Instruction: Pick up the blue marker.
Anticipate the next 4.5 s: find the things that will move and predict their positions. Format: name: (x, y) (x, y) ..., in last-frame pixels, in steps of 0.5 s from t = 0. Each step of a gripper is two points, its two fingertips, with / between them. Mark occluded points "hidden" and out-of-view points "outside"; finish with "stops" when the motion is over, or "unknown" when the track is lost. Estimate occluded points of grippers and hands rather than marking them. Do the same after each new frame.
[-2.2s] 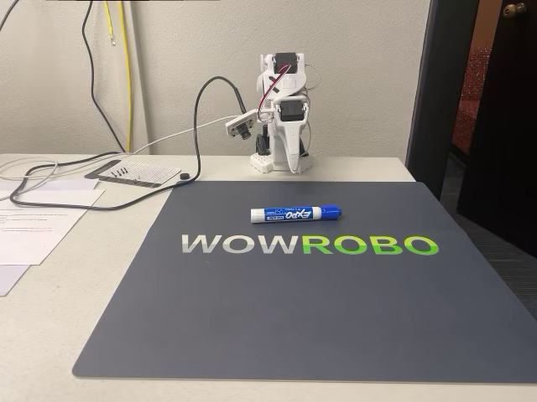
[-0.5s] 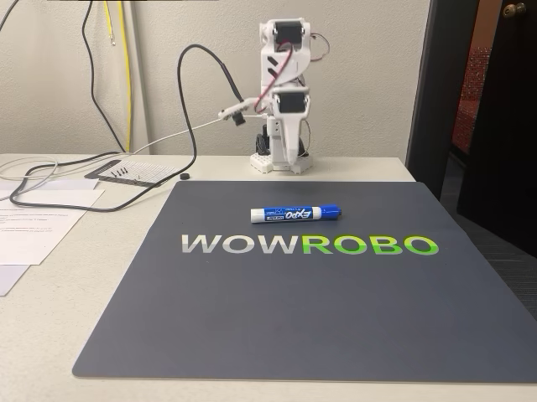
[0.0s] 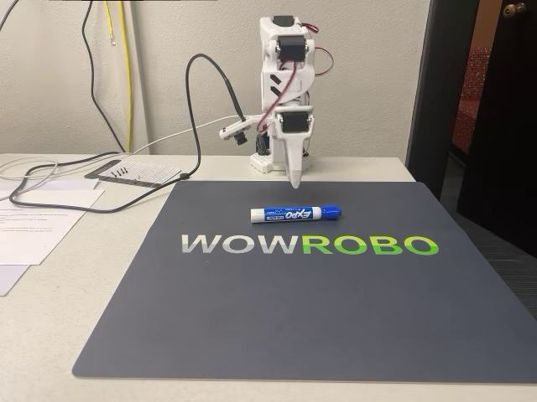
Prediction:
blue marker: (296, 214) (296, 214) (296, 214) (294, 210) (299, 193) (307, 141) (309, 104) (313, 109) (310, 116) (308, 118)
white robot gripper: (295, 188)/(294, 181) (296, 205)/(294, 193) (293, 220)/(292, 206) (291, 216)/(291, 209) (295, 199)/(295, 191) (303, 143)/(302, 141) (305, 103)/(304, 105) (309, 108)/(308, 111) (305, 114)/(305, 117) (304, 116)/(304, 120)

